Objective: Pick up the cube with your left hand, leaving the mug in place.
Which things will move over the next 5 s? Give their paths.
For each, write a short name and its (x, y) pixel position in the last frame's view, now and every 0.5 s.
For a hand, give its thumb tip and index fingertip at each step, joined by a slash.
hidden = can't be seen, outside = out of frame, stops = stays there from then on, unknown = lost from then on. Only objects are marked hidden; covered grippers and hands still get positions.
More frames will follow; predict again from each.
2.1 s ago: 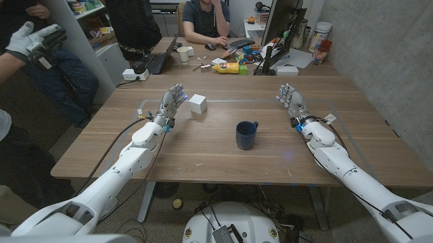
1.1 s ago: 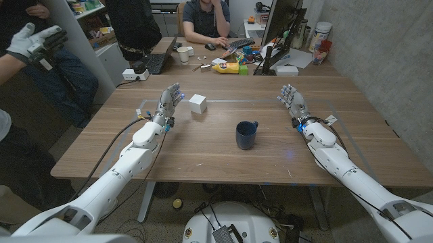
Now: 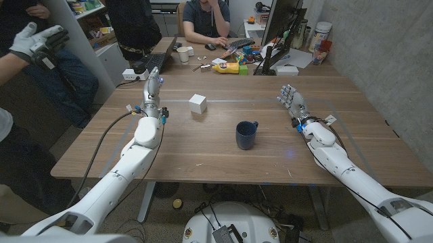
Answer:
left robot hand: (161, 80)/(156, 68) (154, 68)/(150, 56) (156, 49)/(149, 40) (163, 41)/(157, 27) (174, 33)/(170, 18) (186, 34)/(186, 18) (193, 40)/(191, 22) (197, 49)/(195, 31) (201, 59)/(199, 45) (203, 69)/(201, 54) (206, 79)/(206, 62)

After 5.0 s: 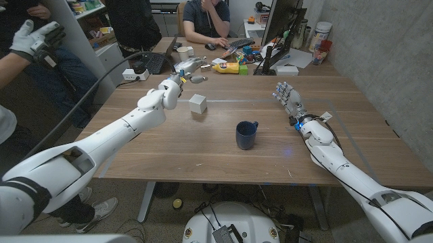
white cube: (198, 104) (198, 104) (198, 104) (198, 104) (197, 104) (197, 104) (196, 104) (196, 104) (196, 102) (198, 97) (198, 92)
left robot hand: (206, 79)/(206, 62) (209, 85)/(209, 68) (207, 93)/(207, 77) (206, 99)/(205, 84) (205, 103)/(204, 89) (203, 104)/(203, 91) (202, 105)/(203, 94) (201, 105)/(203, 95) (202, 103)/(204, 93) (204, 99)/(206, 90) (204, 95)/(206, 85)

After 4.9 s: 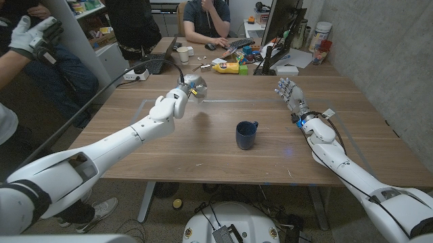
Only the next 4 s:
white cube: (198, 93) (198, 87) (198, 81) (197, 76) (196, 71) (195, 66) (193, 63) stops
left robot hand: (204, 96)/(206, 86) (204, 90)/(206, 80) (204, 84)/(206, 75) (203, 79)/(206, 69) (202, 75)/(205, 65) (200, 71)/(205, 60) (196, 70)/(203, 58) stops

